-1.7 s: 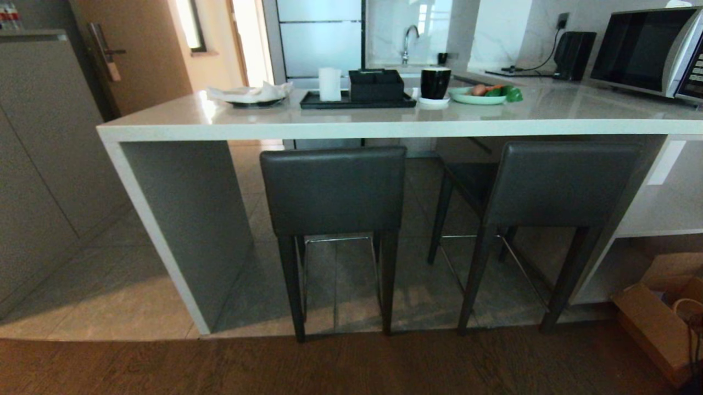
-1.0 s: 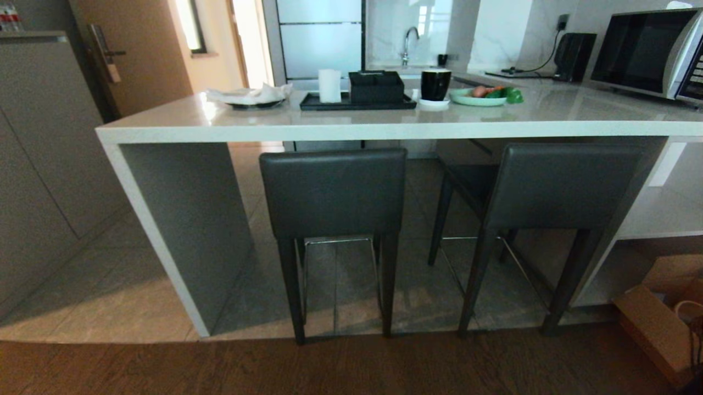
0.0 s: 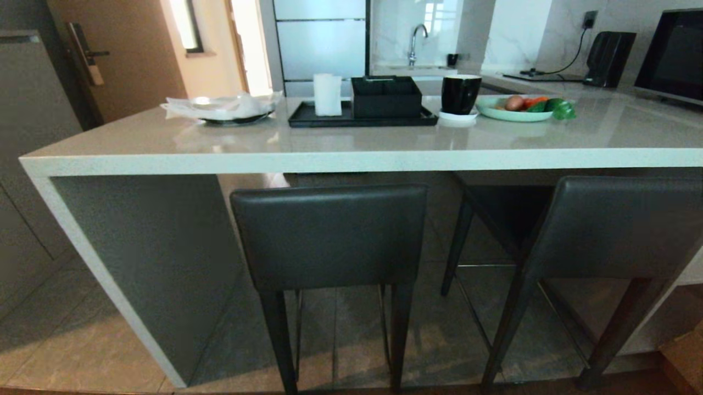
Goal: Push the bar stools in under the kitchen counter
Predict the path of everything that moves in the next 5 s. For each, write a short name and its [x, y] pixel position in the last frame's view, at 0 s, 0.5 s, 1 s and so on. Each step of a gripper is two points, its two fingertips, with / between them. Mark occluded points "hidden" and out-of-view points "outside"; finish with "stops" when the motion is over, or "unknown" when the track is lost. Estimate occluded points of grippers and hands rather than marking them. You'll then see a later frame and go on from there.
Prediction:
dark leather bar stool: [333, 267] [331, 285] [330, 303] stops
robot's left gripper: outside outside outside outside outside outside [47, 325]/[96, 364] [114, 299]/[160, 320] [106, 272]/[133, 297] [155, 269]/[163, 301] [183, 267]/[188, 299]
robot's right gripper: outside outside outside outside outside outside [654, 345]/[696, 311] [574, 330]/[602, 298] [523, 326]/[546, 295] [474, 305]/[496, 274] [457, 294]/[476, 267]

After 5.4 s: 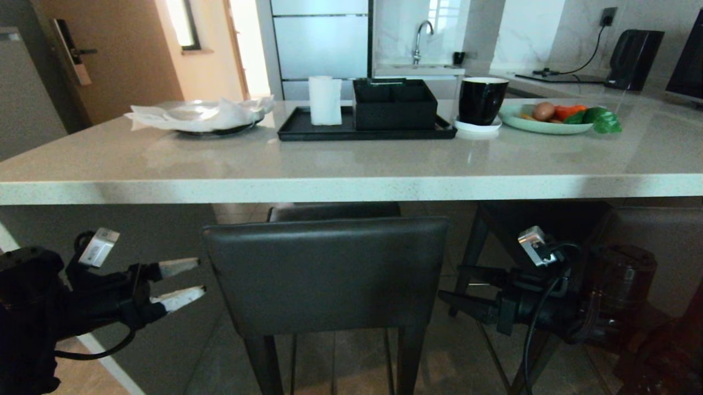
robot's left gripper: [199, 255]/[203, 283] [216, 245]/[220, 273] [224, 247]/[227, 276] [232, 251]/[233, 281] [239, 253]/[240, 283] [243, 254]/[245, 284] [243, 259]/[245, 290] stops
robot's right gripper: [440, 289]/[459, 263] [423, 271]/[443, 249] [412, 275]/[431, 251] [403, 275]/[422, 250] [399, 279]/[418, 253] [394, 279]/[413, 252] stops

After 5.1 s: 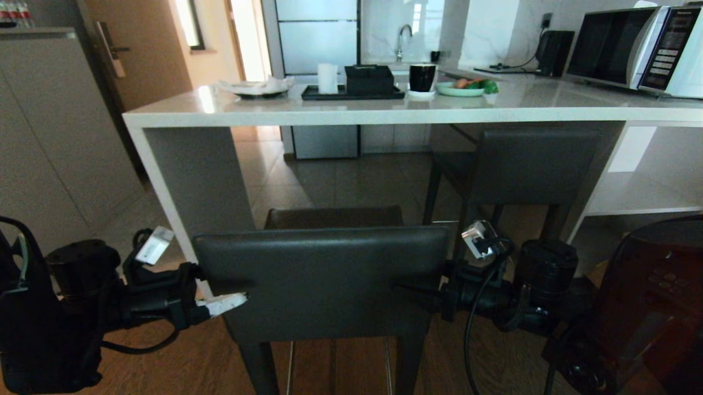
dark leather bar stool: [327, 308] [327, 308] [316, 306] [306, 305] [299, 305] [293, 306] stops
robot's left gripper: [244, 258]/[246, 291] [238, 257]/[242, 288] [231, 254]/[235, 283] [241, 255]/[245, 287] [238, 250]/[243, 281] [231, 249]/[238, 277] [213, 252]/[220, 278] [158, 248]/[175, 263] [84, 232]/[125, 235] [7, 211]/[49, 208] outside
robot's right gripper: [392, 281]/[413, 255] [387, 277]/[408, 250] [361, 278]/[385, 248] [348, 268]/[375, 243] [333, 279]/[362, 250] [337, 276]/[366, 247] [362, 265]/[390, 240] [401, 252]/[429, 232] [489, 209]/[531, 200] [636, 202]/[686, 199] outside

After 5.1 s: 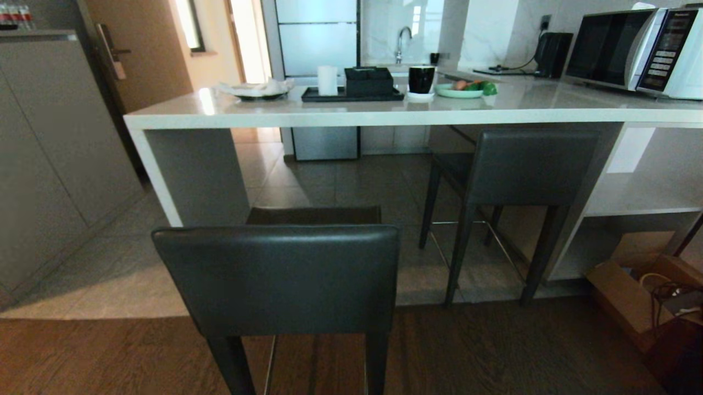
dark leather bar stool: [289, 304] [289, 304] [289, 304] [289, 304] [289, 304] [289, 304] [289, 304] [289, 304] [289, 304] [270, 303] [245, 303]

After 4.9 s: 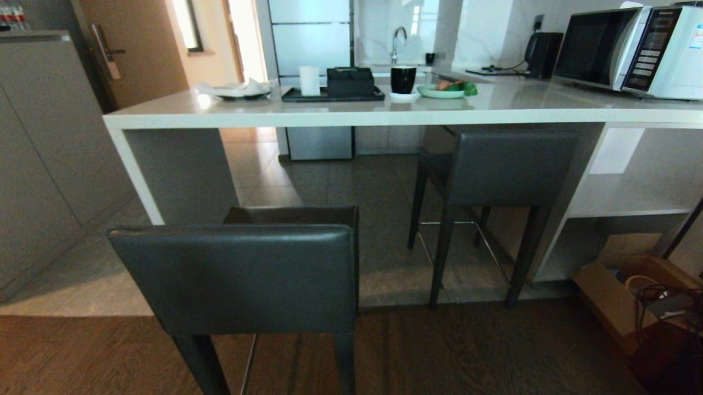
dark leather bar stool: [256, 303] [215, 302] [178, 302] [150, 302] [122, 302] [101, 307] [78, 328] [52, 352] [38, 371] [33, 380] [28, 388]

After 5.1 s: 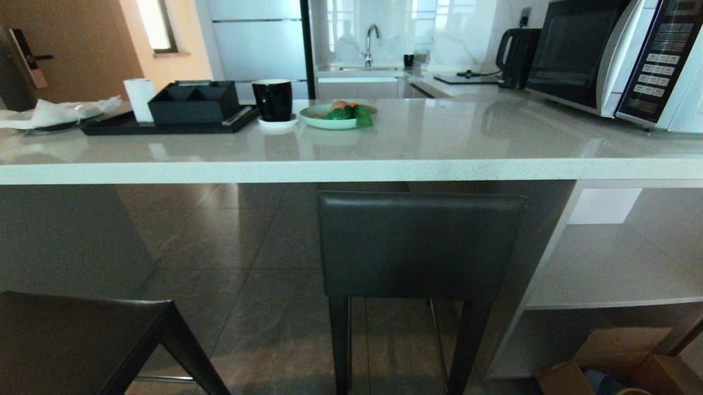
robot's left gripper: outside outside outside outside outside outside outside outside outside outside [89, 228]/[151, 235]
robot's right gripper: outside outside outside outside outside outside outside outside outside outside [635, 261]/[693, 247]

